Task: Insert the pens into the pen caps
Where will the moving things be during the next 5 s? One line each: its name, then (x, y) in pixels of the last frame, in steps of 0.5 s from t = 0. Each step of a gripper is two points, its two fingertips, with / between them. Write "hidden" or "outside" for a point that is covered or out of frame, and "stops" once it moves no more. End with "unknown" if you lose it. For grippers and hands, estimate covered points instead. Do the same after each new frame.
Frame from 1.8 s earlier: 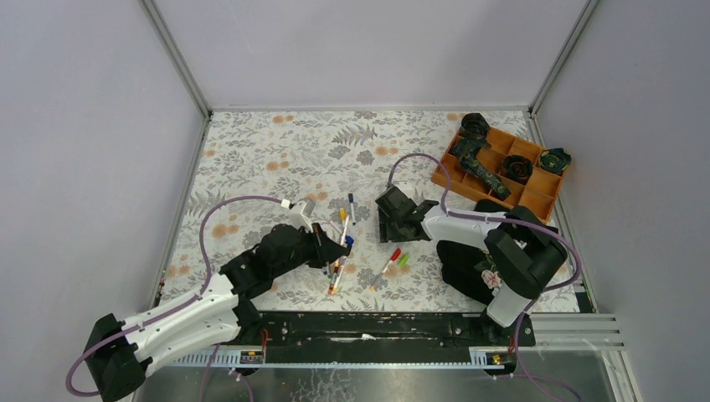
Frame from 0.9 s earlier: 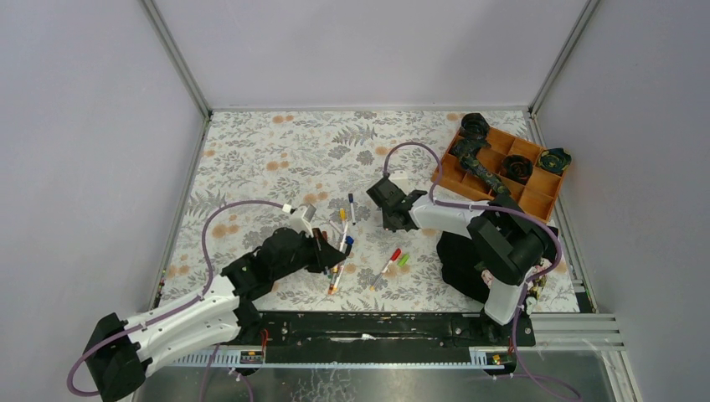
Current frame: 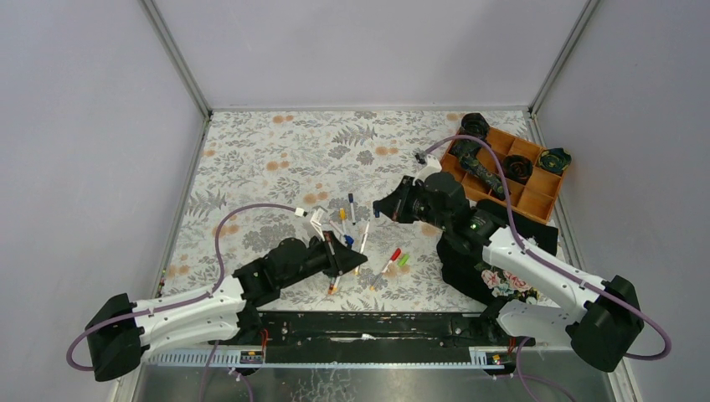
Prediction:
robot's left gripper: (366, 257)/(366, 257) (369, 257)/(369, 257) (370, 260)/(370, 260) (370, 258)/(370, 258) (370, 256)/(370, 256) (372, 253)/(372, 253) (369, 254)/(370, 254) (371, 250)/(371, 251) (374, 250)/(375, 250) (376, 252)/(376, 252) (380, 250)/(381, 251)
robot's right gripper: (377, 204)/(377, 204) (374, 204)/(374, 204) (374, 206)/(374, 206) (373, 208)/(373, 208) (373, 209)/(373, 209) (374, 211)/(374, 211) (366, 218)/(366, 218) (365, 227)/(374, 227) (375, 208)/(390, 206) (369, 207)/(369, 207) (373, 213)/(373, 213)

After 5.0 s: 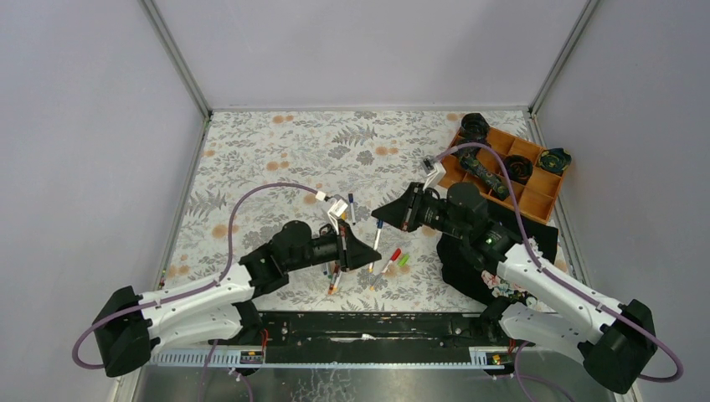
white pen with yellow end: (375, 248) (376, 245) (364, 250) (371, 268) (375, 273) stops
blue pen cap: (379, 222) (383, 221) (369, 226) (377, 248) (382, 254) stops
white pen with dark end: (323, 255) (323, 255) (323, 255) hidden hidden (323, 255) (323, 255) (322, 256) (321, 256) (347, 248) (362, 258)
robot's left gripper: (380, 251)/(381, 251) (379, 249)/(379, 249) (366, 259)/(366, 260) (372, 276)/(373, 276) (369, 276)/(374, 277) (330, 246)/(338, 244) (311, 250)/(316, 249) (315, 253)/(320, 252) (315, 256)/(316, 256) (350, 247)/(351, 248) (366, 259)/(367, 259)
robot's right gripper: (373, 214)/(373, 214) (378, 213)/(379, 212) (388, 221)/(413, 218) (395, 226)/(422, 225) (399, 231)/(426, 230) (401, 241)/(427, 241) (400, 242)/(425, 242) (400, 242)/(425, 242) (396, 242)/(420, 242) (370, 237)/(390, 240) (364, 235)/(372, 237)

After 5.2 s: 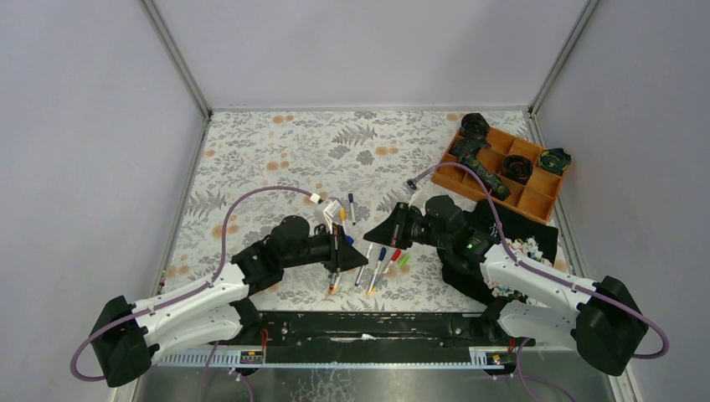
white pen with dark end: (364, 264) (364, 263) (342, 239) (335, 234) (333, 235) (332, 236) stops
robot's left gripper: (367, 259)/(368, 260) (371, 263)/(372, 263) (344, 237)/(345, 237) (341, 237)/(341, 237) (338, 237)/(339, 237) stops
robot's right gripper: (366, 236)/(366, 236) (368, 235)/(372, 237) (402, 255)/(413, 256) (399, 260)/(411, 259) (400, 262)/(410, 261) (406, 267)/(410, 267) (409, 271)/(425, 267) (421, 265)/(433, 262) (420, 252)/(431, 250) (411, 246)/(421, 245) (411, 251)/(417, 250)

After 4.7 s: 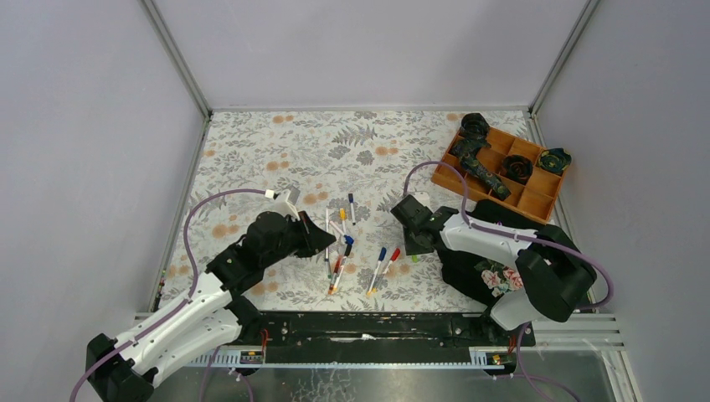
white pen with dark end: (326, 234) (326, 234) (330, 241) (338, 239) (344, 242) stops
green pen cap: (414, 257) (412, 255) (407, 246) (374, 213) (359, 205) (355, 205) (354, 206) (353, 208) (351, 212) (351, 220) (349, 214)
robot's left gripper: (333, 237)/(334, 237) (333, 237)/(334, 237) (337, 244)/(337, 244) (347, 242)/(347, 242) (352, 248)/(352, 248) stops
robot's right gripper: (411, 250)/(418, 249) (412, 252)/(415, 251) (409, 243)/(409, 243) (375, 208)/(375, 208) (360, 199)/(360, 199) (356, 200)/(356, 200) (355, 200)/(355, 200) (353, 202)/(353, 202) (350, 207)/(350, 207) (352, 217)/(353, 217) (350, 207)/(359, 205)

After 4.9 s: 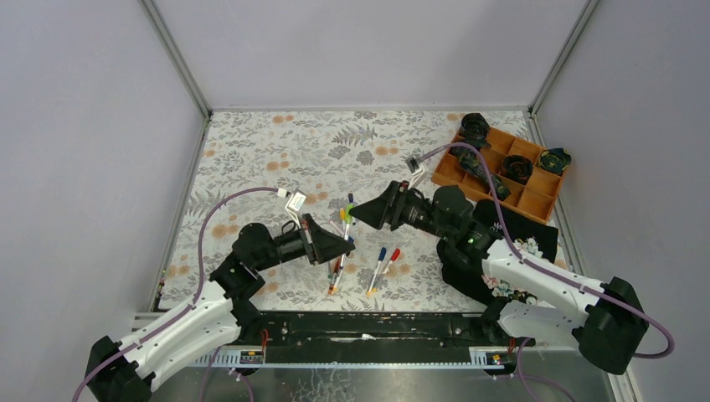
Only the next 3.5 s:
white pen with dark end: (345, 240) (345, 243) (349, 251) (349, 259) (347, 250) (351, 271) stops
green pen cap: (349, 213) (348, 219) (353, 226) (355, 234) (353, 230) (358, 250) stops
white pen with black cap: (341, 270) (341, 270) (341, 270) (341, 270) (341, 270) hidden (325, 259) (325, 259)
dark pen with red cap: (334, 275) (334, 275) (334, 275) (334, 275) (334, 275) hidden (308, 260) (308, 260)
grey pen with brown cap: (327, 255) (327, 255) (327, 255) (327, 255) (327, 255) hidden (306, 242) (306, 242)
robot's left gripper: (355, 244)/(355, 245) (355, 246)/(355, 246) (358, 251)/(358, 251) (358, 258)/(359, 258) (354, 255)/(354, 255) (343, 266)/(359, 270) (309, 201)/(335, 199) (230, 214)/(254, 196)
robot's right gripper: (350, 210)/(361, 208) (342, 209)/(343, 208) (347, 218)/(348, 218) (349, 226)/(350, 226) (367, 221)/(393, 216) (389, 217)/(418, 216) (431, 194)/(460, 199) (483, 210)/(512, 221)

